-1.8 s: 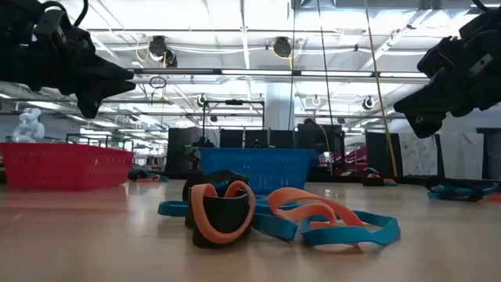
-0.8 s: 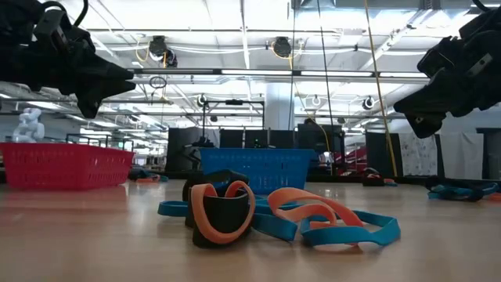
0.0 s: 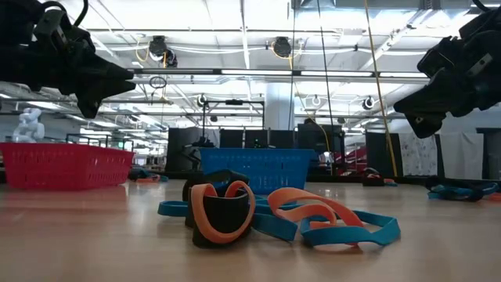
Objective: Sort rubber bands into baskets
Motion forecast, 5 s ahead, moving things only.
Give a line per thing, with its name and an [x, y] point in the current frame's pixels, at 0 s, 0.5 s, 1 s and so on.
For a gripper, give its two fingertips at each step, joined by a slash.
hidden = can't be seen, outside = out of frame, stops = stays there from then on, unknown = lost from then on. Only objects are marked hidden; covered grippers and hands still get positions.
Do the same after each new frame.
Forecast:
robot's left gripper: [135, 88]/[133, 79] [135, 88]/[133, 79] [135, 88]/[133, 79] [138, 79]/[136, 68] [138, 72]/[137, 58] [156, 28]/[154, 13] outside outside [342, 80]/[349, 59] [284, 170]/[286, 165] [281, 177]/[283, 175]
robot's right gripper: [395, 109]/[395, 109] [395, 109]/[395, 109] [394, 109]/[394, 109] [381, 77]/[381, 77] [369, 40]/[369, 40] [339, 5]/[339, 5] outside outside [462, 4]/[462, 4] [442, 11]/[442, 11] [412, 22]/[412, 22]

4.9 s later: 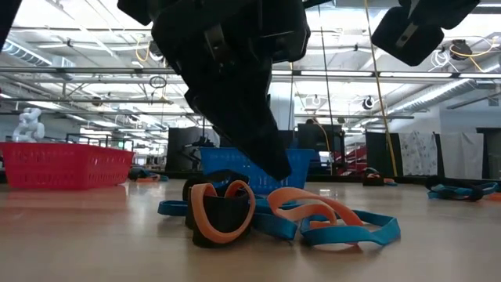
teal rubber band: [262, 202] [262, 200] [262, 197] [283, 134] [241, 89] [150, 93] [85, 134] [81, 144] hidden hidden hidden
robot's left gripper: [282, 176]/[283, 174] [284, 188]/[292, 186] [282, 207]/[286, 206] [332, 109]/[332, 109] [265, 46]/[265, 46] [156, 82]/[156, 82] [96, 124]/[96, 124] [91, 139]/[91, 139] [85, 144]/[89, 142] [104, 116]/[109, 113] [124, 116]/[125, 116]
robot's right gripper: [413, 23]/[413, 23] [412, 22]/[412, 22] [412, 22]/[412, 22] [411, 22]/[411, 22] [366, 15]/[366, 15] [287, 1]/[287, 1] [229, 21]/[229, 21] [209, 31]/[209, 31] [254, 45]/[254, 45] [286, 45]/[286, 45] [274, 49]/[274, 49]

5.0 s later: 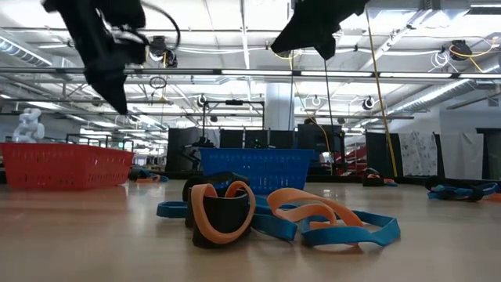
teal rubber band: [141, 174] [141, 174] [141, 174] [141, 174] [141, 174] [140, 174] [145, 152] [153, 110] [121, 114] [87, 129] [83, 136]
robot's left gripper: [124, 116]/[125, 116] [122, 153]/[119, 154] [131, 159]/[127, 161] [136, 162]/[130, 165] [138, 170]/[128, 174] [131, 172]/[128, 173] [137, 151]/[137, 151] [149, 102]/[149, 102] [110, 76]/[110, 76] [73, 123]/[73, 123] [78, 129]/[79, 128]
robot's right gripper: [274, 49]/[274, 49] [287, 52]/[287, 52] [305, 65]/[305, 65] [310, 70]/[310, 70] [310, 70]/[310, 70] [309, 70]/[309, 70] [309, 71]/[309, 71] [321, 89]/[321, 89] [350, 110]/[350, 110] [376, 138]/[376, 138] [376, 140]/[376, 140]

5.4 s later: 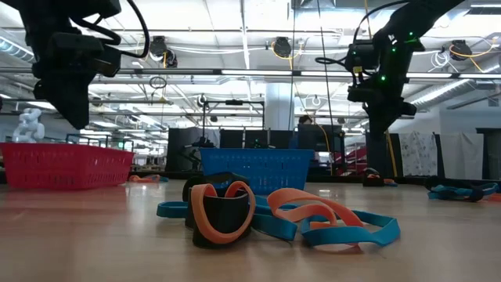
teal rubber band: [272, 207] [272, 207] [272, 207] [272, 207] [272, 207] [272, 207] [272, 207] [277, 195] [259, 143] [189, 99] [105, 119]
robot's left gripper: [81, 129]/[85, 125] [167, 73]/[166, 63] [229, 33]/[224, 19] [297, 50]/[291, 33] [297, 164]/[294, 160] [280, 186]/[276, 185] [276, 202]/[272, 204] [281, 202]/[281, 202] [270, 119]/[270, 119] [200, 79]/[200, 79] [116, 109]/[116, 109]
robot's right gripper: [373, 140]/[373, 140] [366, 138]/[366, 138] [373, 136]/[373, 136] [389, 127]/[389, 127] [412, 119]/[412, 119] [393, 112]/[393, 112] [387, 108]/[387, 108] [341, 59]/[341, 59] [340, 50]/[340, 50] [321, 22]/[321, 22] [299, 4]/[299, 4]

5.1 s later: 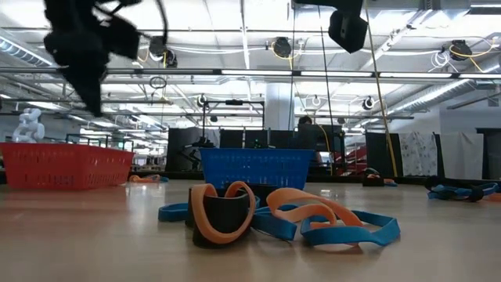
teal rubber band: [88, 123] [77, 139] hidden hidden hidden hidden hidden hidden hidden hidden hidden
teal rubber band: [463, 191] [463, 191] [463, 191] [463, 191] [463, 191] [463, 191] [463, 191] [463, 191] [463, 189] [463, 186] [462, 165]
robot's left gripper: [97, 118]/[97, 118] [82, 134]/[82, 134] [81, 133]/[83, 134] [181, 82]/[182, 69] [289, 56]/[292, 36] [406, 78]/[422, 61] [461, 131]/[484, 124] [435, 184]/[456, 185] [438, 183]/[453, 184] [447, 176]/[448, 176] [459, 150]/[460, 150]
robot's right gripper: outside [283, 4]/[283, 4] [284, 5]/[284, 5] [340, 60]/[340, 60] [430, 108]/[430, 108] [427, 77]/[427, 77] [436, 61]/[436, 61] stops

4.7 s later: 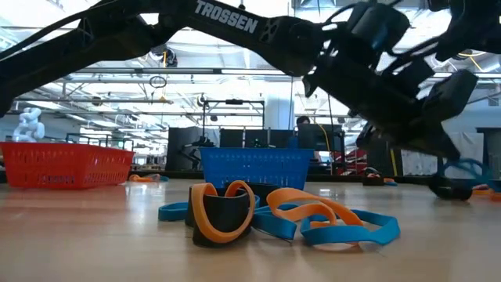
teal rubber band: [467, 174] [459, 159] [420, 169] [419, 176] [419, 183] stops
black rubber band: [451, 187] [455, 184] [472, 190] stops
robot's left gripper: [457, 151]/[457, 151] [472, 127]/[472, 127] [422, 151]/[422, 151] [407, 160]/[413, 159] [404, 161]/[416, 158] [414, 167]/[424, 167] [415, 161]/[424, 163] [406, 162]/[423, 168] [427, 158]/[439, 175] [412, 150]/[427, 164] [395, 158]/[412, 167]
robot's right gripper: [439, 61]/[439, 61] [439, 61]/[439, 61] [436, 62]/[436, 62] [434, 61]/[434, 61] [435, 61]/[435, 61] [435, 62]/[435, 62] [437, 62]/[437, 62] [438, 62]/[438, 62] [426, 60]/[426, 60] [466, 57]/[466, 57] [499, 38]/[499, 38]

